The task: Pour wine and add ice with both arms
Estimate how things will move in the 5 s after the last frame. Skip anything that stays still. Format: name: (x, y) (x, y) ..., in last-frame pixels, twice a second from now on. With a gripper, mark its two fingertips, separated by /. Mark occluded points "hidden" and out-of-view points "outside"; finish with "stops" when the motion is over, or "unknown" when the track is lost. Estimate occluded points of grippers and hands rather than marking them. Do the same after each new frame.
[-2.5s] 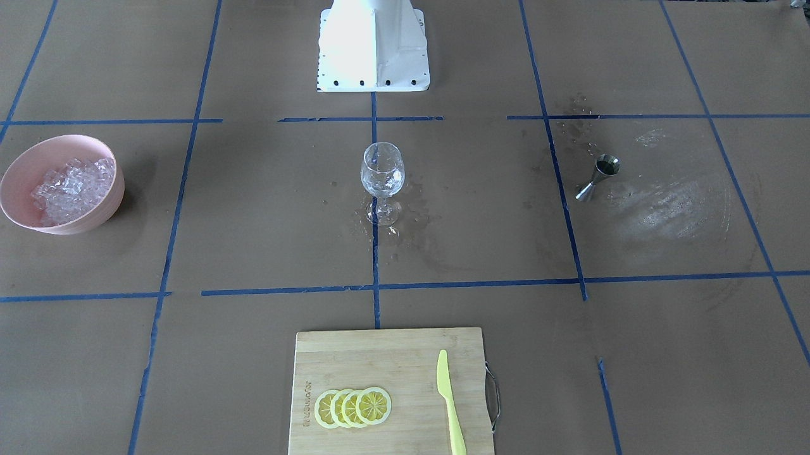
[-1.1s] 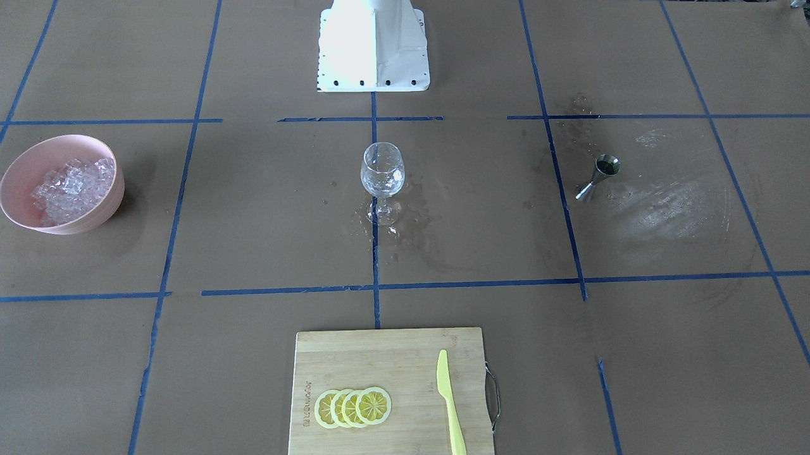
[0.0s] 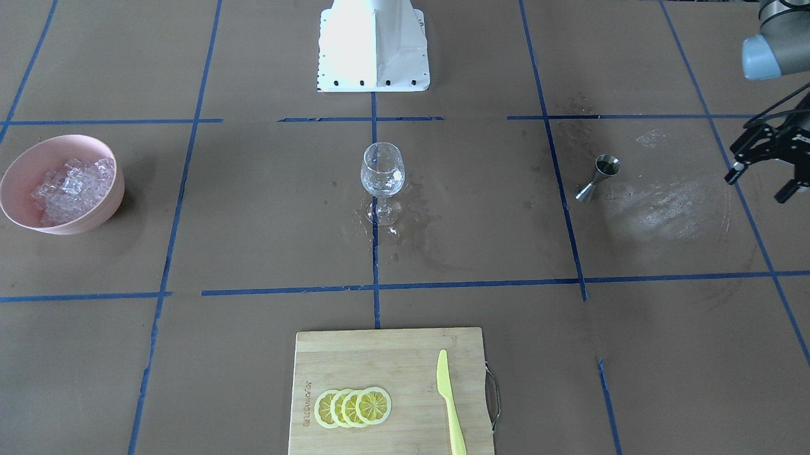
robot's left gripper: (723, 183)/(680, 167) (651, 159)/(613, 146) (618, 147)/(581, 136) (614, 152)/(576, 147) (619, 163)/(580, 160) (613, 174)/(574, 173) (612, 178)/(575, 178) (609, 183)/(573, 183) (612, 189)/(578, 190) (599, 195)/(588, 195) (598, 192)/(588, 192)

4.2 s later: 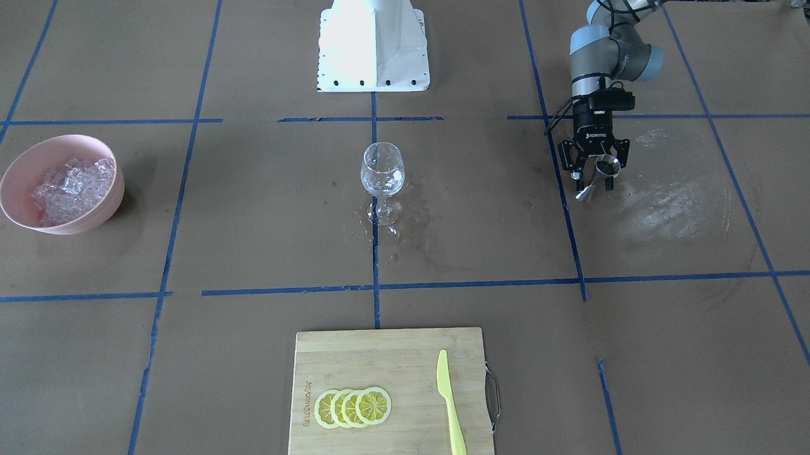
steel jigger: (599, 176) (590, 174) (581, 172) (569, 169) (547, 163) (524, 146) (500, 130) (475, 125) (449, 133) (424, 140) (422, 145)
robot's left gripper: (606, 193)/(584, 194) (599, 194)/(588, 194) (587, 187)/(576, 186) (563, 184)/(552, 183) (548, 178)/(537, 177) (537, 160)/(525, 158) (508, 146)/(496, 144) (482, 144)/(469, 142) (450, 149)/(439, 148) (435, 156)/(425, 156) (430, 159)/(422, 160)

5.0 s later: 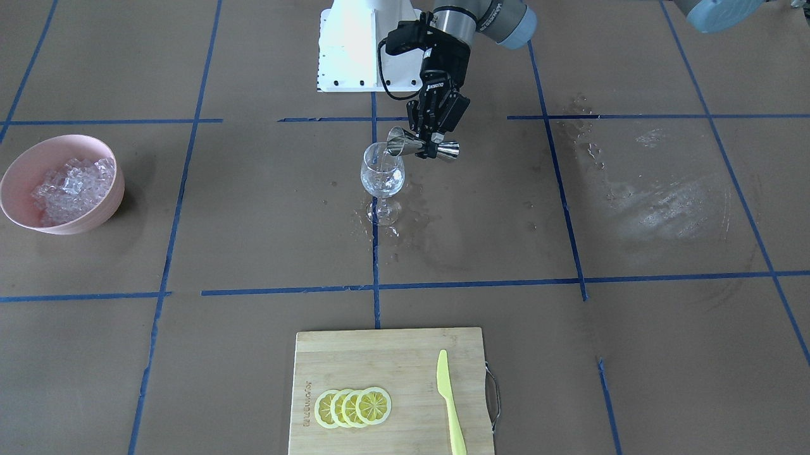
steel jigger: (421, 145) (420, 146) (419, 147) (422, 147) (424, 147) (425, 144) (426, 139) (489, 147) (552, 155) (604, 162) (628, 168)
robot's left gripper: (429, 159)/(422, 160) (426, 159)/(419, 159) (425, 162)/(420, 162) (427, 164)/(423, 165) (428, 163)/(426, 163) (427, 155)/(426, 155) (435, 154)/(428, 154) (492, 164)/(481, 162) (565, 172)/(553, 169) (604, 179)/(592, 177) (622, 191)/(612, 189)

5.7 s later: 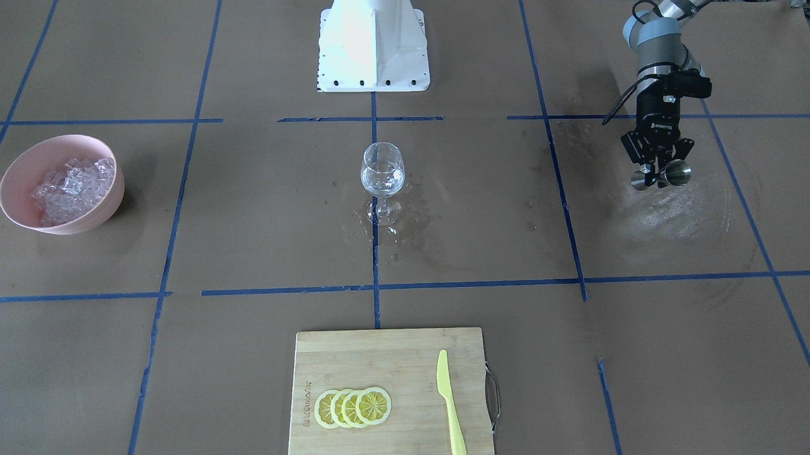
steel jigger: (663, 176) (660, 178) (660, 178) (657, 179) (651, 181) (646, 184) (641, 184) stops
robot's left gripper: (663, 188)/(652, 187) (667, 187)/(652, 185) (666, 187)/(653, 186) (663, 189)/(652, 187) (655, 191)/(645, 190) (647, 194)/(637, 193) (640, 195)/(631, 194) (640, 195)/(628, 194) (645, 194)/(618, 190) (645, 180)/(612, 173) (672, 157)/(638, 149)
robot's right gripper: outside outside outside outside outside outside outside outside outside outside (4, 197)/outside

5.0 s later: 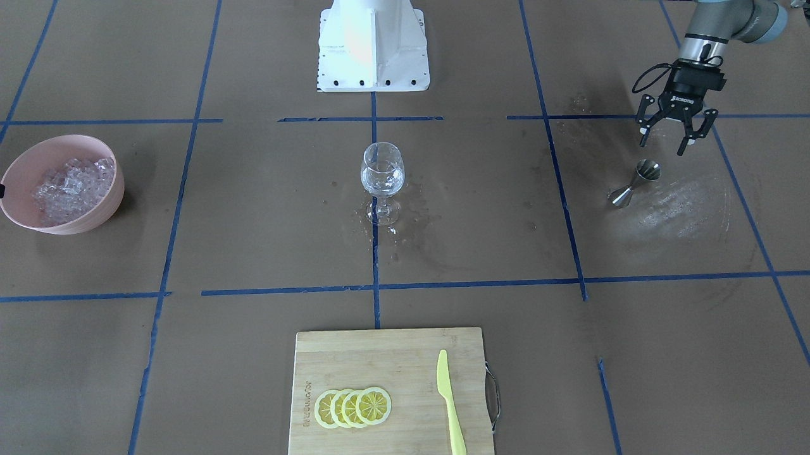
clear ice cube: (73, 185) (73, 185) (73, 185) (73, 185) (95, 179) (124, 171) (153, 164) (259, 143) (327, 136) (359, 139) (384, 147)
robot's left gripper: (676, 156)/(641, 148) (740, 152)/(699, 141) (786, 159)/(739, 143) outside/(803, 134) outside outside outside outside outside outside outside
robot's right gripper: (7, 195)/outside (47, 167)/outside (79, 172)/(32, 180) (94, 181)/(49, 187) (92, 185)/(70, 188) (92, 174)/(80, 177) (131, 167)/(120, 169) (270, 145)/(259, 147) (373, 119)/(361, 122) (397, 129)/(385, 131) (396, 143)/(384, 144)

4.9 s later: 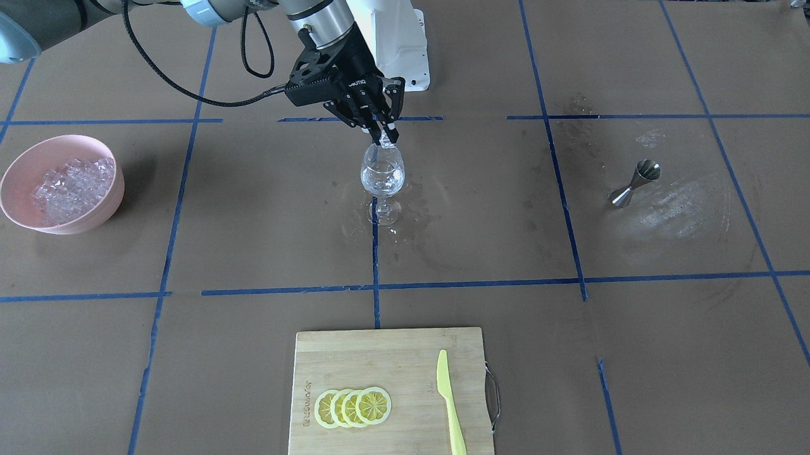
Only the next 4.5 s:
clear ice cube: (385, 142) (382, 172) stops
robot's right gripper: (396, 141)/(384, 142) (402, 145)/(369, 149) (338, 164)/(290, 169) (164, 214)/(109, 222) outside outside outside outside outside outside

